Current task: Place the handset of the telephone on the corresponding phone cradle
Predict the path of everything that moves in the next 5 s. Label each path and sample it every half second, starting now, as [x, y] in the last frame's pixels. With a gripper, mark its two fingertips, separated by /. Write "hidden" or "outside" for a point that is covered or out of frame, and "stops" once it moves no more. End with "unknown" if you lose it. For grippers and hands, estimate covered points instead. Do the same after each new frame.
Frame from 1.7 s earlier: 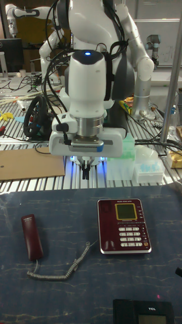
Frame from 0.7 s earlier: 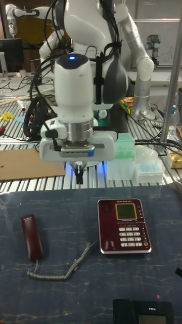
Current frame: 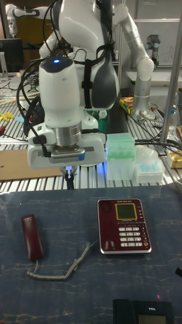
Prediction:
robot gripper: [69, 189]/[73, 189] [69, 189]/[72, 189] [69, 189]/[72, 189] [68, 189]/[72, 189] [66, 192]/[69, 192] [61, 200]/[64, 200] [55, 209]/[59, 209] [49, 218]/[53, 218] [45, 224]/[50, 224] [41, 224]/[52, 225] [38, 225]/[54, 226]

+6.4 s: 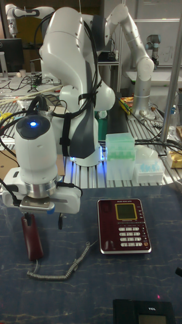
robot gripper: [29, 226]/[60, 229] [27, 228]/[58, 229] [23, 232]/[55, 230] [21, 235]/[52, 232] [20, 237]/[51, 234] [20, 236]/[51, 234] [20, 235]/[51, 234] [20, 235]/[50, 233] [18, 235]/[47, 232] [17, 235]/[45, 232] [18, 236]/[44, 232]

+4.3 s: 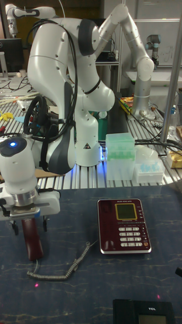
dark red telephone handset: [32, 237] [32, 237] [32, 237] [32, 237] [32, 237] [32, 237] [32, 237] [34, 235] [37, 231] [39, 226] [41, 225]
robot gripper: [17, 235]/[45, 231] [17, 236]/[44, 232] [19, 236]/[43, 232] [20, 236]/[42, 233] [21, 236]/[41, 233] [22, 236]/[40, 233] [23, 236]/[39, 234] [25, 233]/[41, 232] [29, 228]/[44, 228] [32, 223]/[48, 224] [33, 221]/[50, 222]

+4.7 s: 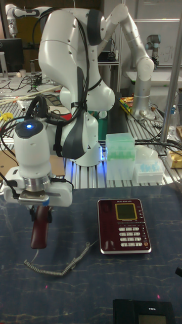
dark red telephone handset: [41, 225] [41, 225] [42, 224] [52, 221] [64, 218] [76, 214] [91, 211] [94, 210] [94, 210] [95, 210] [102, 210]
robot gripper: [33, 221]/[49, 223] [33, 222]/[50, 222] [34, 222]/[50, 222] [44, 219]/[60, 219] [56, 215]/[72, 215] [68, 211]/[83, 212] [83, 208]/[98, 209] [86, 207]/[102, 209] [87, 207]/[102, 208] [87, 208]/[102, 208] [93, 208]/[108, 208]

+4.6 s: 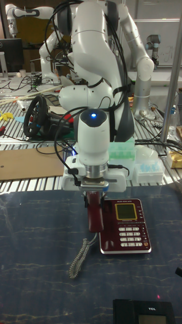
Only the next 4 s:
dark red telephone handset: [95, 210] [104, 210] [109, 212] [109, 216] [109, 220] [109, 222] [108, 225] stops
robot gripper: [87, 208]/[102, 208] [94, 208]/[110, 207] [99, 209]/[114, 209] [100, 213]/[115, 213] [101, 215]/[116, 216] [100, 217]/[116, 218] [100, 219]/[115, 220] stops

